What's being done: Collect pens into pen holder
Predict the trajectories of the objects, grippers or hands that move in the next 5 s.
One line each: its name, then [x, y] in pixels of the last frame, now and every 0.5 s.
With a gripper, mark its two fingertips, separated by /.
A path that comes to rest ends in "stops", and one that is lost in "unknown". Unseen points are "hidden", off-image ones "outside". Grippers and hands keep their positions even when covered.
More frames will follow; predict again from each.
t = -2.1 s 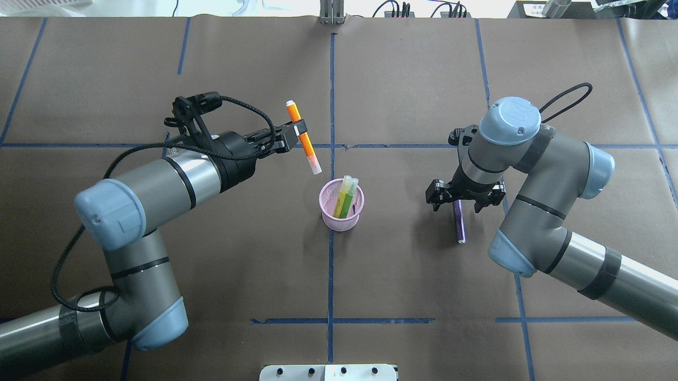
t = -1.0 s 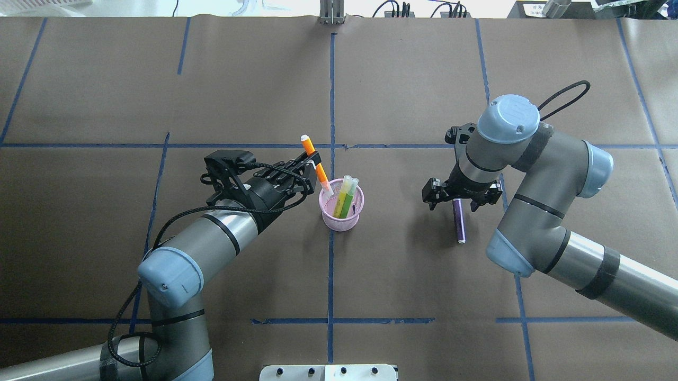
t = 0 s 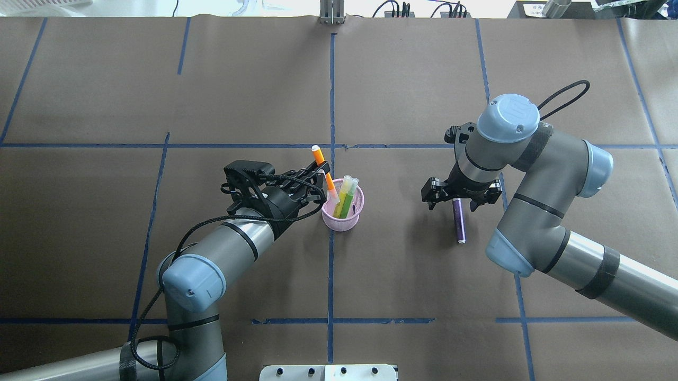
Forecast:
orange highlighter pen: [327, 176] [344, 197] stops
purple highlighter pen: [459, 216] [459, 216] [459, 216] [459, 216] [459, 216] [459, 216] [458, 216] [457, 215] [456, 214] [453, 191] [435, 163]
robot's left gripper: [320, 164]/[327, 164] [311, 164]/[337, 167] [305, 161]/[341, 166] [290, 136]/[326, 144] [227, 109]/[263, 112] [141, 83]/[179, 85] [53, 55]/[90, 60] outside/[26, 64] outside outside outside
robot's right gripper: [431, 207]/[469, 208] [431, 207]/[469, 208] [431, 207]/[469, 208] [432, 208]/[470, 209] [433, 208]/[471, 209] [436, 209]/[470, 210] [444, 211]/[463, 212] [449, 212]/[457, 213] [450, 211]/[457, 211] [449, 190]/[457, 191] [433, 154]/[441, 155]

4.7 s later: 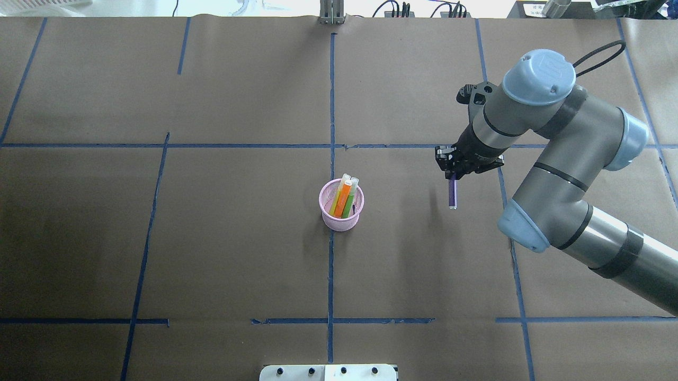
purple highlighter pen: [452, 179] [423, 152] [394, 148] [373, 138] hidden [336, 175] [336, 179] [335, 186] [335, 193] stops
robot's right gripper: [446, 176]/[454, 176] [419, 149]/[427, 149] [389, 153]/[398, 153] [364, 133]/[373, 133] [335, 154]/[344, 153] [333, 174]/[342, 173] [333, 176]/[341, 176] [322, 176]/[344, 174] [318, 167]/[365, 163] [384, 149]/[432, 147] [499, 141]/[545, 135]

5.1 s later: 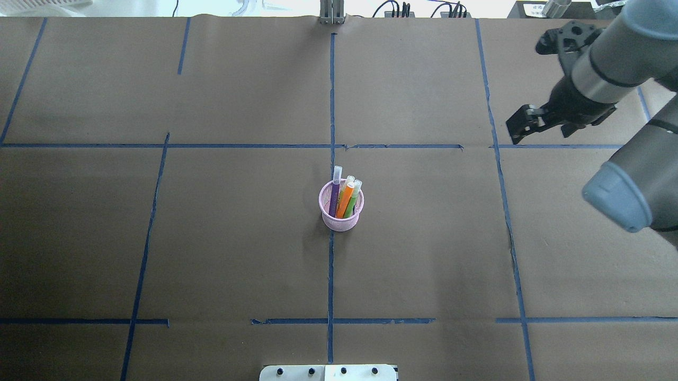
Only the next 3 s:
robot's right gripper: [512, 140]/[558, 133] [629, 130]/[674, 123] outside outside outside stops

